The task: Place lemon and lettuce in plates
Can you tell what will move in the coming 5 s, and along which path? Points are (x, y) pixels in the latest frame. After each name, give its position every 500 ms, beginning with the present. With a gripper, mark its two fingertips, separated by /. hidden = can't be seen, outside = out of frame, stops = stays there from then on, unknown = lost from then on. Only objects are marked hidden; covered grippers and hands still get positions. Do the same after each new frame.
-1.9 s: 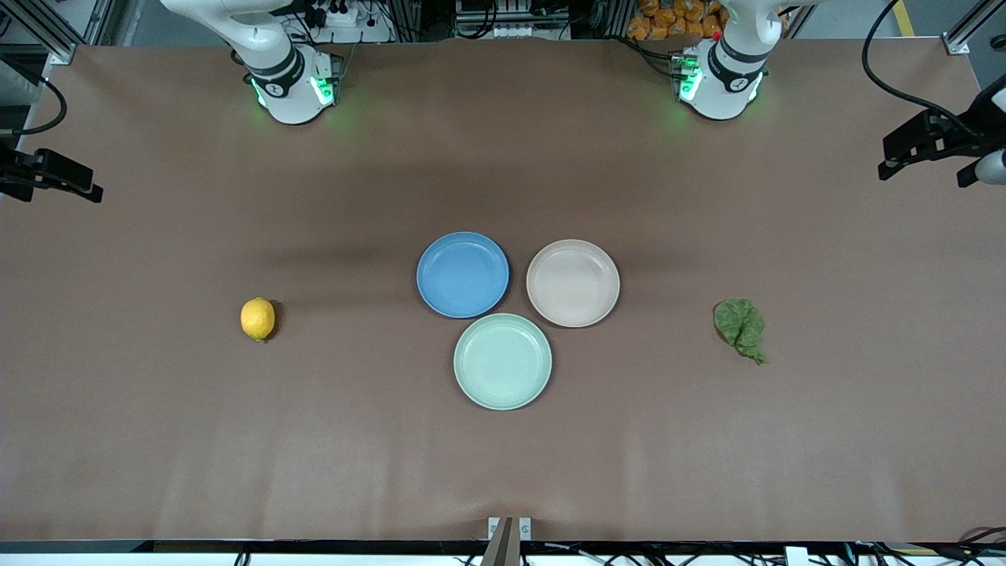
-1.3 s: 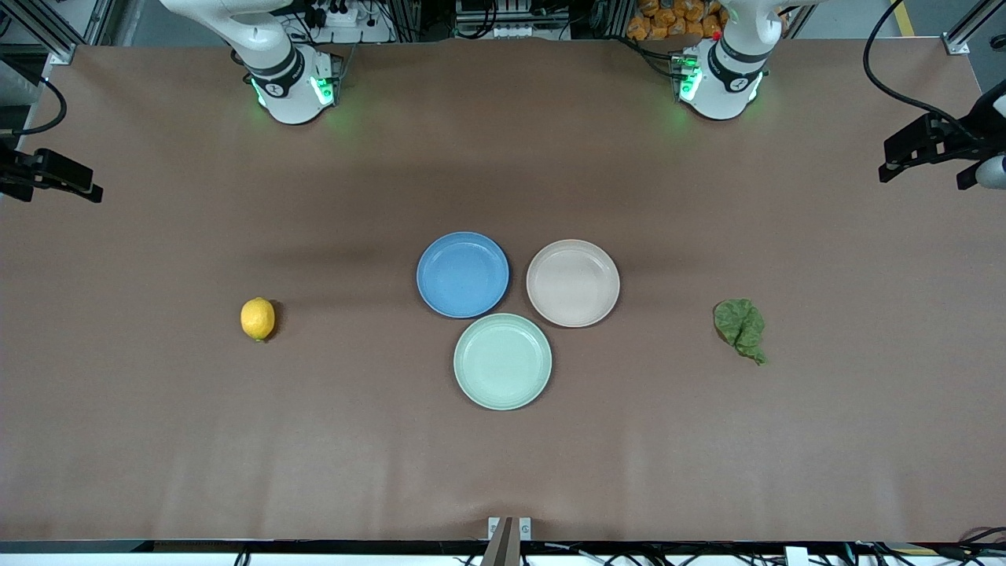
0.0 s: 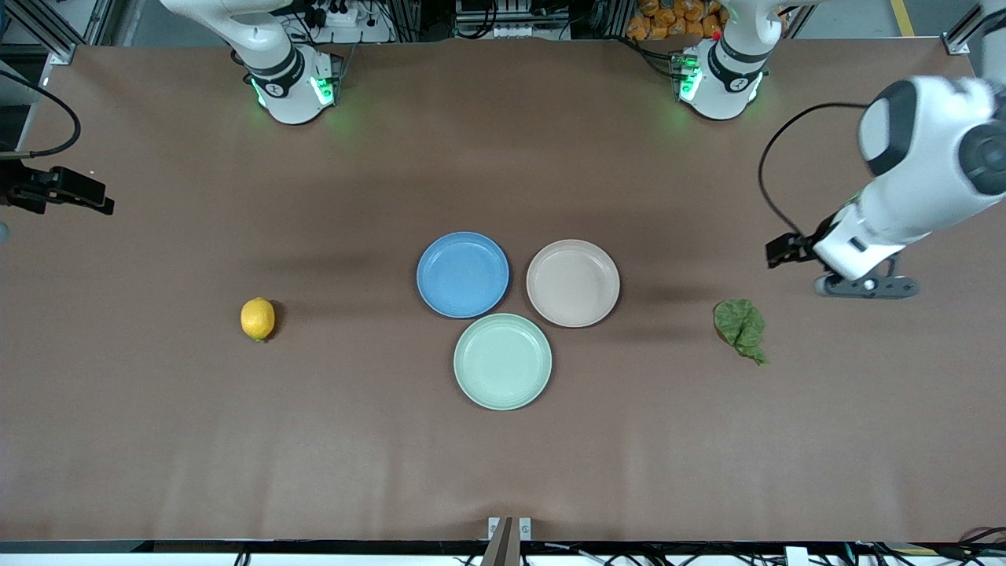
green lettuce leaf: (740, 329) (740, 329) (740, 329) (740, 329) (740, 329) (740, 329) (738, 325) (690, 303) (622, 284) (587, 277) (588, 280)
robot's left gripper: (771, 265)/(822, 267) (726, 286)/(771, 286) (713, 302)/(757, 302) (722, 323)/(764, 320) (725, 334)/(765, 332) (733, 337)/(753, 336) (749, 340)/(751, 340) (694, 317)/(696, 317) (618, 291)/(620, 291) (590, 281)/(594, 280) (587, 307)/(620, 293)
robot's right gripper: (48, 208)/(111, 208) (54, 219)/(116, 220) (95, 244)/(151, 243) (143, 264)/(192, 264) (188, 289)/(233, 288) (214, 310)/(257, 308) (230, 315)/(270, 314) (241, 317)/(279, 315) (251, 318)/(276, 316) stops

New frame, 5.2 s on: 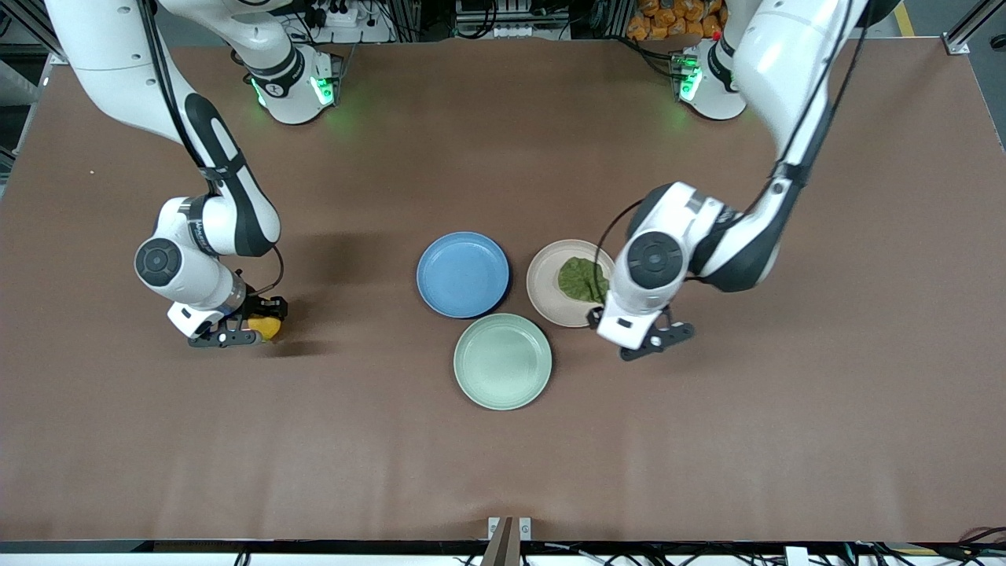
yellow lemon: (264, 322) (304, 321) (370, 311) (411, 296) (453, 281) (461, 278) stops
robot's left gripper: (605, 322)/(648, 306) (681, 334)/(730, 320) (723, 307)/(778, 296) (757, 285)/(814, 272) (769, 259)/(826, 245) (810, 246)/(870, 236) (829, 237)/(891, 228) (832, 233)/(894, 224) (844, 224)/(908, 215) (844, 220)/(908, 210) (844, 216)/(908, 206)
robot's right gripper: (255, 318)/(281, 316) (284, 323)/(310, 319) (364, 304)/(391, 302) (426, 278)/(453, 277) (447, 276)/(472, 275) (442, 278)/(481, 277) (430, 286)/(473, 286) (363, 311)/(407, 306) (282, 326)/(328, 316) (214, 315)/(261, 304) (172, 278)/(221, 268)

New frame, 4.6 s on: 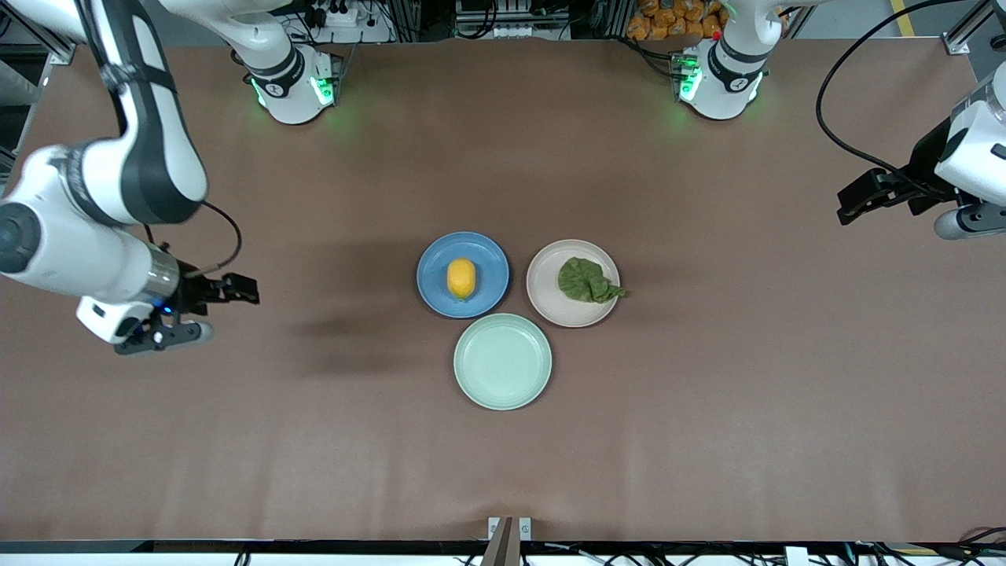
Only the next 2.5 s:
robot's right gripper: (208, 310)/(256, 299) (165, 272)/(215, 262) (127, 237)/(179, 229) (97, 223)/(153, 215) (61, 210)/(124, 204) (29, 195)/(92, 192)

